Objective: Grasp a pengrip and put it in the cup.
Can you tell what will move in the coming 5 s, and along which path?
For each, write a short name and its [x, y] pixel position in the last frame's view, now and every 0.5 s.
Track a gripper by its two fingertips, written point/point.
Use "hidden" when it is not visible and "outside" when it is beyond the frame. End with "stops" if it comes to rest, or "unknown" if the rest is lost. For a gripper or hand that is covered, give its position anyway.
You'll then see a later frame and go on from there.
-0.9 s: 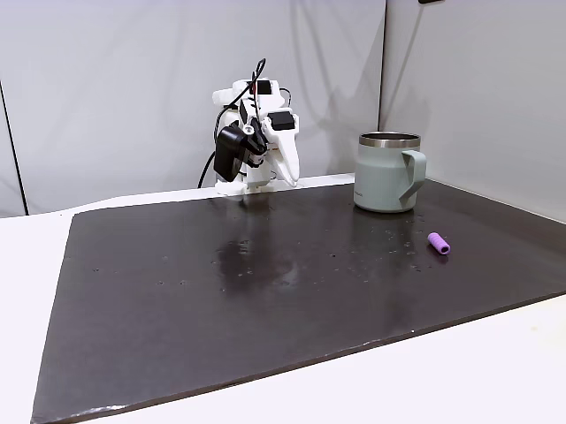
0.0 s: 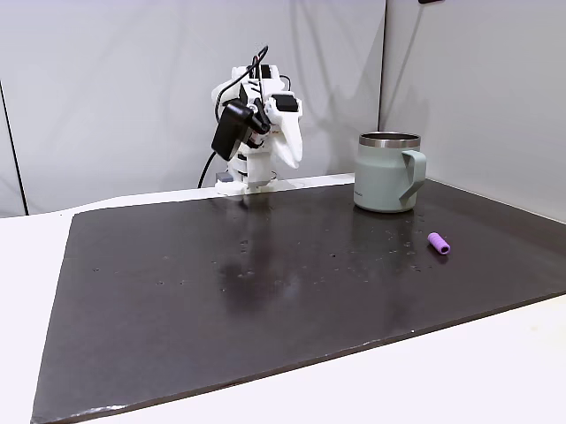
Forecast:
purple pen grip: [439, 243] [439, 243] [439, 243] [439, 243] [439, 243] [439, 243] [439, 243] [433, 227] [418, 188] [403, 121] [384, 77]
white robot gripper: [294, 168]/[300, 162] [318, 154]/[339, 142] [337, 167]/[371, 163] [359, 188]/[403, 185] [385, 203]/[436, 195] [400, 222]/[442, 214] [415, 240]/[449, 233] [419, 235]/[446, 229] [407, 196]/[429, 190] [393, 127]/[412, 121] [375, 82]/[393, 76]

